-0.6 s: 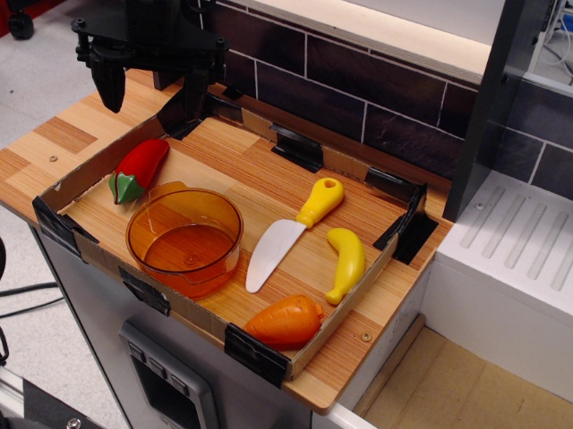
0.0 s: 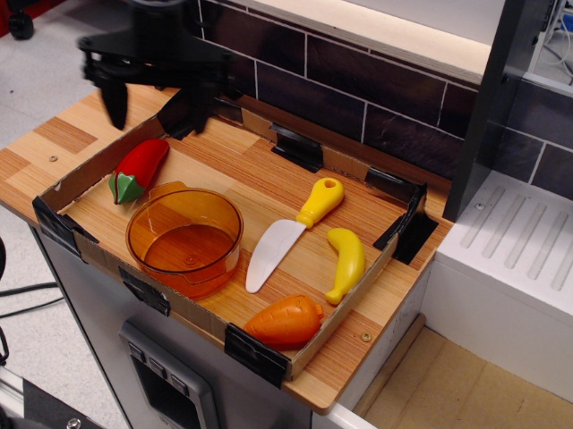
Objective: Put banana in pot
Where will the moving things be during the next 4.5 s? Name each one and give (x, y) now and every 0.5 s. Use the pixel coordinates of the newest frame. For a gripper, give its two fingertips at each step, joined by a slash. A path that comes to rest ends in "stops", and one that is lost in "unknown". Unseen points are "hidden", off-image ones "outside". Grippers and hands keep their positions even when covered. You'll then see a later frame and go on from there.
yellow toy banana: (348, 264) (348, 264) (348, 264) (348, 264) (340, 265) (332, 266) (334, 263) (338, 237) (293, 180) (191, 191)
black robot gripper: (119, 129)/(199, 133) (189, 160)/(267, 157) (259, 191)/(336, 182) (291, 223)/(365, 210) (293, 258)/(366, 245) (298, 279)/(362, 267) (309, 278)/(359, 268) (319, 247)/(359, 239) (275, 192)/(319, 184) (172, 202)/(220, 198)

